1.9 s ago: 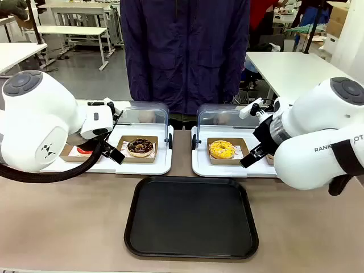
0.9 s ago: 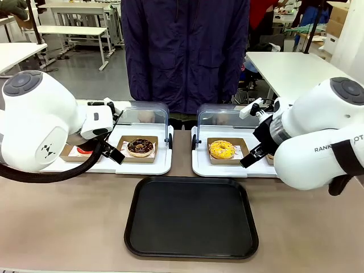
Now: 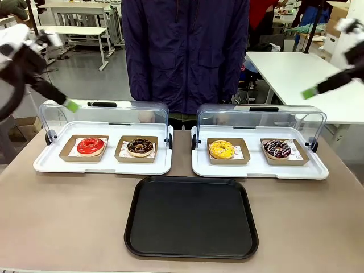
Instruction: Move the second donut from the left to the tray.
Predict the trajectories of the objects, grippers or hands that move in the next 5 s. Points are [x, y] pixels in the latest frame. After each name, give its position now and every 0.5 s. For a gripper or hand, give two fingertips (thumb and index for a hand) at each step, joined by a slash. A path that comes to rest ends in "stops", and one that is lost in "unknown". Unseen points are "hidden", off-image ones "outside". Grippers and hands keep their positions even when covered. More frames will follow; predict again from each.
robot's left gripper: [77, 110]/[67, 102] [34, 116]/[34, 107] [23, 115]/[24, 104] [21, 107]/[22, 94] [20, 102]/[23, 89] stops
robot's right gripper: [312, 92]/[299, 97] [347, 102]/[343, 108] [350, 107]/[347, 113] [354, 101]/[352, 107] stops

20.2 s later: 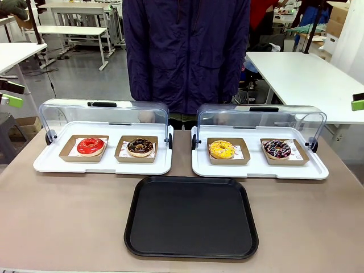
hand on the left: [153, 122]/[148, 126] [153, 122]/[148, 126] [153, 122]/[148, 126] [153, 122]/[148, 126] [153, 122]/[148, 126] [153, 122]/[148, 126] [154, 122]/[148, 126] [156, 99]/[155, 106] [147, 91]/[145, 105] [143, 91]/[142, 107] [141, 91]/[142, 107]
hand on the right: [215, 123]/[220, 127] [215, 123]/[220, 127] [216, 123]/[221, 127] [216, 123]/[221, 127] [216, 123]/[221, 127] [216, 123]/[221, 127] [216, 123]/[221, 127] [216, 123]/[221, 127] [213, 123]/[218, 126] [207, 118]/[210, 123] [199, 114]/[201, 120]

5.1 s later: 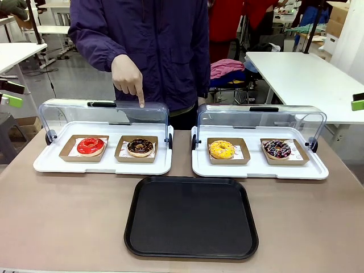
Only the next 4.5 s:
hand on the right: [198, 113]/[200, 119] [209, 118]/[212, 122] [222, 123]/[226, 126] [222, 123]/[226, 126] [220, 123]/[224, 126] stops
robot's left gripper: [20, 103]/[22, 90] [20, 103]/[22, 89] [40, 106]/[46, 87] [85, 138]/[94, 117] [100, 159]/[107, 138] [102, 156]/[109, 135] [113, 159]/[119, 139] [118, 162]/[123, 143] [119, 165]/[124, 147] [121, 165]/[124, 153]

